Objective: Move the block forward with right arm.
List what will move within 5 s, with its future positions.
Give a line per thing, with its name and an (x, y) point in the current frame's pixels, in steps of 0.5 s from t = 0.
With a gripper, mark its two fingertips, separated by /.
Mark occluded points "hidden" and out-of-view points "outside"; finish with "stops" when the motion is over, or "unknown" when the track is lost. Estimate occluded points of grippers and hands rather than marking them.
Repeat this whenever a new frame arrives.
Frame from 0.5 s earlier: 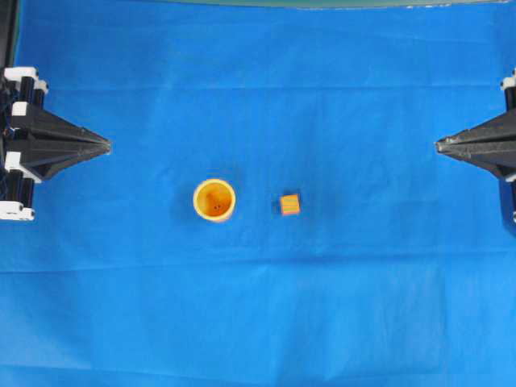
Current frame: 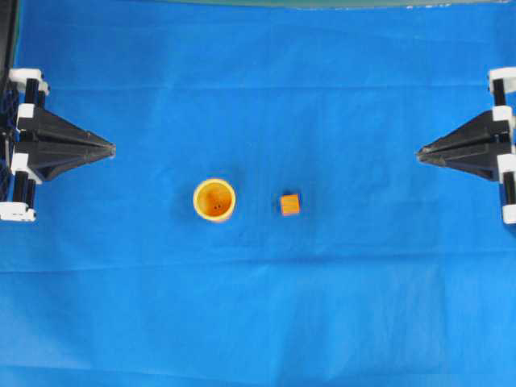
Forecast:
small orange block: (290, 204) (290, 204) (290, 204) (290, 204) (290, 204) (290, 204) (290, 204) (290, 204) (290, 204) (301, 200) (321, 192)
robot's right gripper: (408, 174)/(406, 154) (382, 157)/(382, 134) (326, 184)/(330, 130) (286, 190)/(291, 137) (281, 206)/(285, 156) (285, 229)/(284, 182) (276, 235)/(271, 188) (274, 238)/(269, 192) (273, 236)/(268, 196) (277, 233)/(273, 198) (302, 219)/(298, 179)

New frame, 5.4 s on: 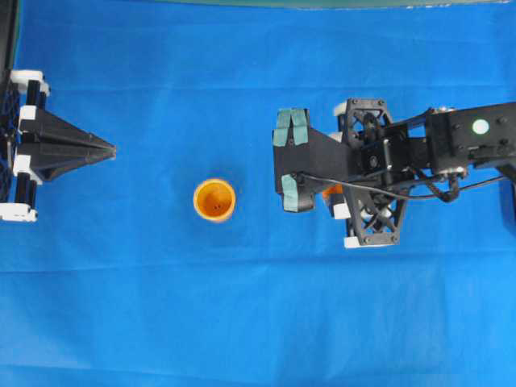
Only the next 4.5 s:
robot's right gripper: (308, 217)/(304, 174) (314, 253)/(305, 207) (315, 300)/(308, 250) (323, 362)/(312, 310) outside/(309, 353) outside outside outside outside outside

